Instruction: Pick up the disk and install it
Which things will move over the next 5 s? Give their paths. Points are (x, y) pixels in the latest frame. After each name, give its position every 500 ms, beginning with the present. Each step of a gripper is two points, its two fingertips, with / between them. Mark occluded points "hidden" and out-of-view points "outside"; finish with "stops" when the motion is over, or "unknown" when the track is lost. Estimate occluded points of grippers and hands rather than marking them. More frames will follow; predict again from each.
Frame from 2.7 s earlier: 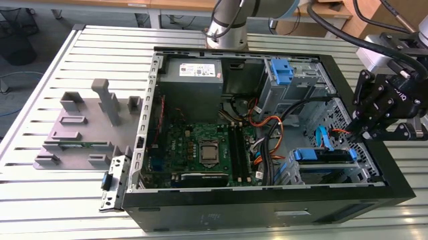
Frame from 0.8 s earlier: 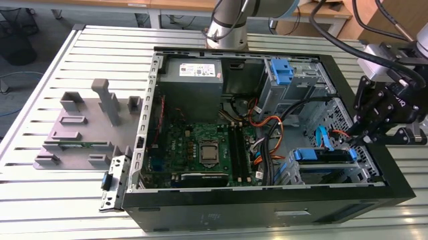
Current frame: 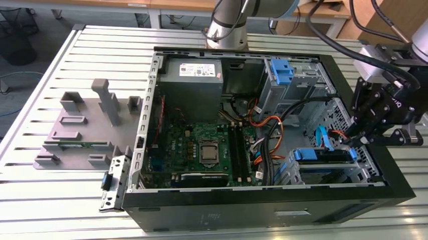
gripper: (356, 133)/(362, 143) (355, 133)/(360, 143) (356, 132)/(361, 142) (356, 132)/(362, 142) (354, 132)/(360, 142) (354, 132)/(360, 142) (355, 134)/(359, 140) (356, 135)/(358, 138) (356, 135)/(358, 138) (354, 135)/(355, 139) (350, 136)/(351, 140)

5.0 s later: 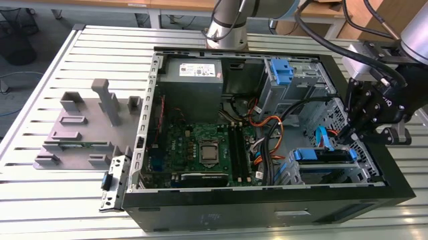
gripper: (350, 136)/(351, 140) (349, 139)/(351, 142) (349, 139)/(351, 143) (350, 141)/(351, 144) (349, 141)/(351, 145) (350, 143)/(351, 146) stops

